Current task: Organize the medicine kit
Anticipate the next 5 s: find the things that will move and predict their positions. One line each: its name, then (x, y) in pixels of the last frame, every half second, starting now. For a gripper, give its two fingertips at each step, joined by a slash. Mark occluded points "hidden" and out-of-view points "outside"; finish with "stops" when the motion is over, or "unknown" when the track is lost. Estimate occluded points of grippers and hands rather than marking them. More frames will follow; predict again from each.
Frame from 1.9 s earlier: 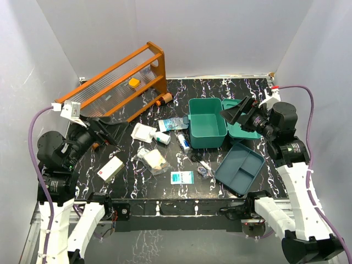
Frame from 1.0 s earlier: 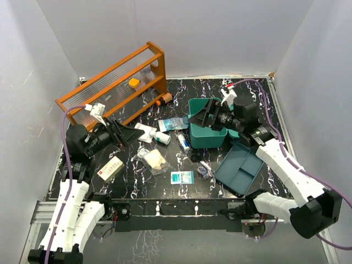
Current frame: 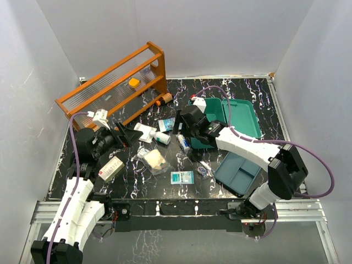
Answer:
robot's left gripper: (129, 133)/(142, 132) (129, 133)/(142, 132) (129, 135)/(142, 133) (129, 135)/(142, 133) (129, 136)/(142, 133) (128, 136)/(142, 133) (128, 136)/(142, 133) (124, 135)/(138, 131) (121, 134)/(136, 129) stops
robot's right gripper: (175, 128)/(190, 130) (185, 129)/(202, 131) (196, 131)/(213, 132) (191, 119)/(208, 120) (188, 126)/(199, 126) (187, 127)/(197, 128) (189, 127)/(199, 127) (167, 132)/(178, 128) (158, 135)/(165, 131) (153, 137)/(159, 131) (155, 140)/(161, 135)

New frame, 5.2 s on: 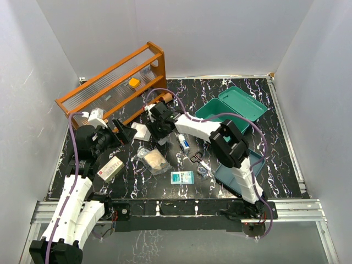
white medicine bottle: (159, 137) (176, 111) (221, 123) (215, 122) hidden hidden hidden hidden (206, 120) hidden hidden
robot's left gripper: (121, 134)/(136, 130) (125, 139)/(139, 135) (129, 139)/(142, 136) (135, 133)/(146, 129) (137, 131)/(148, 128) (136, 130)/(148, 127) (136, 129)/(148, 127) (136, 127)/(147, 125) (136, 120)/(148, 120) (129, 120)/(143, 119) (125, 126)/(140, 123)
robot's right gripper: (155, 139)/(161, 135) (171, 119)/(180, 119) (217, 116)/(226, 120) (216, 116)/(222, 123) (206, 119)/(212, 126) (202, 118)/(208, 125) (200, 117)/(207, 126) (202, 114)/(210, 123) (200, 105)/(210, 111) (174, 93)/(183, 100) (168, 97)/(179, 105)

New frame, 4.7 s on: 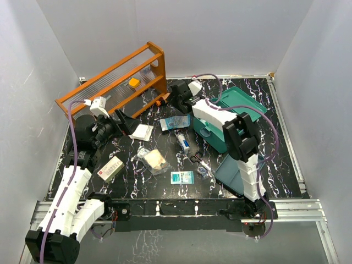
brown bottle with orange cap: (164, 100) (164, 100) (164, 99) (168, 100) (172, 101) (177, 103) (180, 109) (180, 125) (179, 139) (178, 141) (177, 142)
robot's left gripper: (125, 122)/(140, 120) (125, 128)/(140, 124) (123, 129)/(139, 124) (123, 129)/(139, 125) (124, 128)/(139, 123) (125, 128)/(140, 123) (132, 124)/(145, 120) (153, 128)/(160, 121) (165, 136)/(170, 129) (166, 144)/(171, 136) (168, 145)/(170, 140)
robot's right gripper: (171, 99)/(180, 106) (166, 98)/(177, 106) (166, 96)/(176, 102) (167, 98)/(177, 102) (172, 100)/(180, 103) (173, 104)/(180, 105) (175, 102)/(183, 100) (174, 128)/(179, 123) (173, 145)/(176, 140) (172, 146)/(174, 141) (171, 146)/(173, 142)

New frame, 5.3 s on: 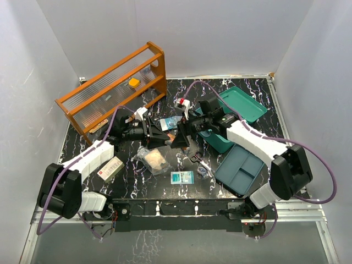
brown bottle with orange cap: (176, 140) (165, 129) (164, 118) (167, 116) (167, 117) (166, 117) (165, 114) (168, 113) (172, 111) (202, 114) (221, 124)
robot's left gripper: (167, 143)/(170, 138) (156, 131)/(160, 126) (154, 118)/(159, 116) (158, 116)/(162, 117) (158, 118)/(163, 119) (157, 116)/(162, 117) (156, 116)/(161, 116) (156, 116)/(161, 117) (151, 119)/(162, 122) (144, 124)/(157, 126) (145, 126)/(158, 127)
robot's right gripper: (170, 145)/(175, 137) (179, 125)/(189, 128) (171, 110)/(175, 124) (166, 109)/(168, 123) (165, 110)/(166, 123) (164, 109)/(165, 122) (161, 108)/(162, 122) (161, 110)/(162, 120) (168, 106)/(172, 114) (204, 105)/(211, 110) (220, 119)/(228, 124)

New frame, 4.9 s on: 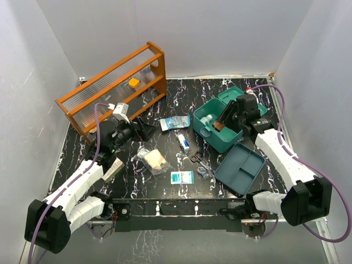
brown bottle with orange cap: (221, 124) (223, 126) (218, 126) (213, 127) (211, 127) (210, 126) (210, 126) hidden hidden (210, 126) (210, 126)
robot's left gripper: (144, 126)/(158, 127) (145, 124)/(159, 125) (147, 126)/(160, 126) (147, 125)/(161, 126) (149, 127)/(162, 127) (149, 125)/(162, 126) (144, 121)/(158, 121) (136, 126)/(152, 125) (132, 133)/(146, 130) (110, 127)/(126, 121) (105, 123)/(122, 116)
robot's right gripper: (218, 119)/(226, 124) (222, 121)/(230, 125) (215, 126)/(223, 130) (209, 129)/(216, 134) (205, 126)/(214, 133) (209, 117)/(218, 124) (206, 110)/(216, 116) (180, 116)/(192, 117) (163, 126)/(176, 122) (161, 133)/(168, 124) (163, 135)/(168, 127)

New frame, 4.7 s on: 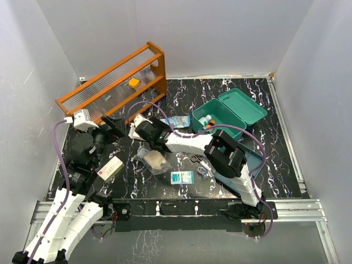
blue and clear cotton swab pouch: (175, 123) (175, 123) (174, 121) (162, 107) (166, 112) (170, 122) (169, 127) (168, 128) (167, 130) (172, 125) (193, 116)
robot's left gripper: (107, 124)/(124, 118) (105, 123)/(122, 116) (105, 122)/(122, 116) (100, 116)/(118, 110) (116, 120)/(134, 116) (149, 133)/(162, 135) (161, 131)/(168, 135) (165, 134)/(169, 138) (166, 136)/(167, 137) (168, 132)/(169, 133) (194, 122)/(195, 123)
robot's right gripper: (160, 134)/(166, 125) (164, 132)/(168, 125) (165, 126)/(165, 125) (159, 108)/(160, 107) (174, 98)/(176, 98) (177, 118)/(178, 118) (176, 120)/(176, 120) (174, 119)/(175, 119) (177, 118)/(178, 118) (189, 112)/(194, 112) (231, 98)/(239, 100)

